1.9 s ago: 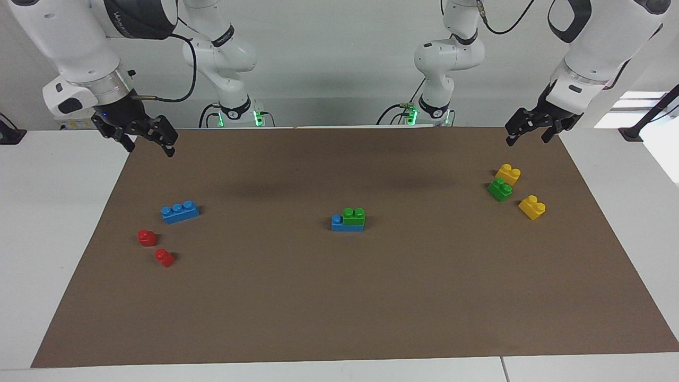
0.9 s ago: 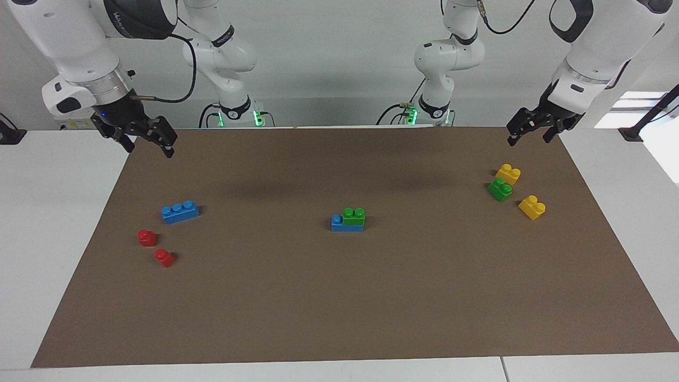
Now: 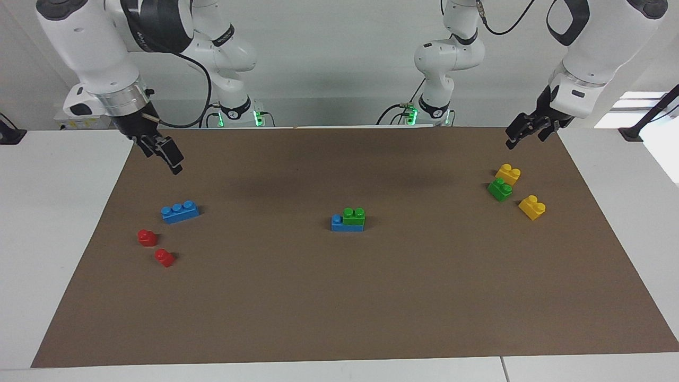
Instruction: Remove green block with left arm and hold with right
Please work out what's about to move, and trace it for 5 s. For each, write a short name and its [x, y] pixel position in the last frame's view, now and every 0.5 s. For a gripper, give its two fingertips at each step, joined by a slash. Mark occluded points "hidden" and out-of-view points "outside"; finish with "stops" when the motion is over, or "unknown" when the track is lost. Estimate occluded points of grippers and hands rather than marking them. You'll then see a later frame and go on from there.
robot's left gripper: [512, 146]/[542, 138] [497, 153]/[515, 135] [468, 159]/[476, 136] [428, 160]/[426, 135] [406, 178]/[400, 153] [392, 198]/[385, 173] [381, 208]/[374, 183] [370, 222]/[362, 197] [366, 225]/[357, 200] [364, 228]/[355, 204] [364, 229]/[354, 205]
robot's right gripper: [151, 155]/[176, 171] [197, 154]/[204, 178] [238, 160]/[238, 186] [266, 177]/[267, 205] [291, 191]/[291, 218] [306, 194]/[307, 221] [323, 202]/[323, 228] [332, 209]/[332, 234] [336, 213]/[336, 238] [338, 217]/[338, 238] [339, 224]/[339, 234]

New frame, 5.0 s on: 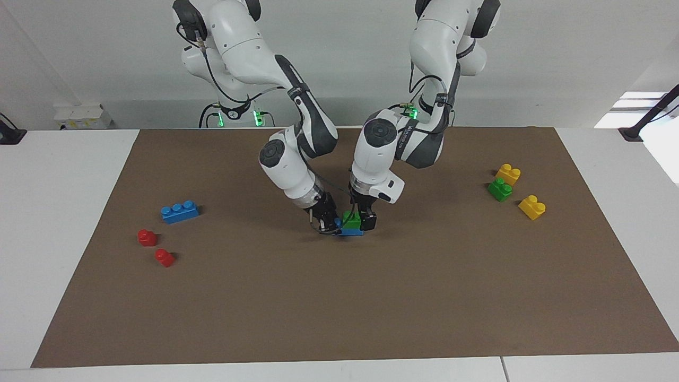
green block: [352, 220] [352, 222] [352, 222] [352, 222] [358, 213] [373, 202] [413, 197] [459, 197] [501, 209] [519, 218] [520, 221]
long blue block: [347, 228] [348, 230] [348, 230] [348, 230] [348, 230] [341, 230] [306, 230] [260, 230] [216, 227] [200, 226] [198, 231]
robot's left gripper: [364, 229]/[354, 205] [361, 229]/[352, 204] [361, 228]/[357, 217] [361, 228]/[357, 218] [365, 221]/[361, 212] [379, 207]/[374, 198] [418, 200]/[414, 190] [470, 207]/[470, 196] [512, 219]/[513, 210] [532, 228]/[535, 220] [529, 231]/[532, 224]
robot's right gripper: [339, 224]/[339, 234] [340, 226]/[339, 235] [339, 226]/[339, 235] [339, 226]/[339, 235] [340, 226]/[339, 235] [338, 228]/[338, 237] [311, 229]/[310, 239] [252, 227]/[252, 237] [203, 226]/[202, 236] [192, 225]/[192, 234] [190, 231]/[189, 240]

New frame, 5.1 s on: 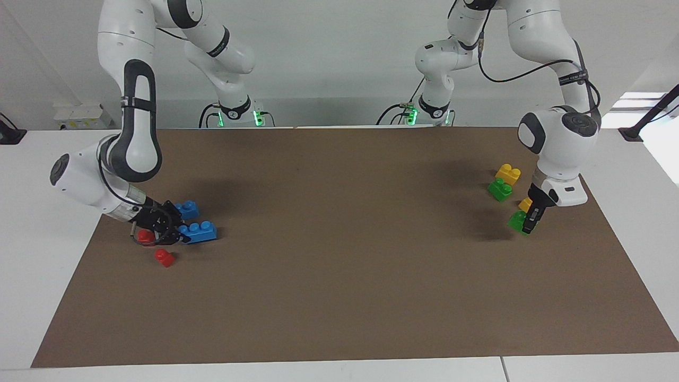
robot's left gripper: [528, 231]/[532, 224] [519, 234]/[523, 227] [517, 236]/[521, 229] [517, 238]/[521, 231] [516, 240]/[524, 227] [520, 241]/[532, 222] [526, 227]/[545, 208] [525, 201]/[555, 189] [524, 171]/[559, 164] [518, 162]/[552, 156] [513, 145]/[546, 139]
robot's right gripper: [190, 232]/[189, 241] [190, 232]/[189, 241] [189, 233]/[188, 242] [190, 227]/[188, 247] [182, 223]/[179, 246] [154, 211]/[156, 236] [135, 197]/[151, 216] [136, 162]/[167, 170] [135, 143]/[172, 144] [146, 138]/[185, 137] [147, 136]/[186, 135]

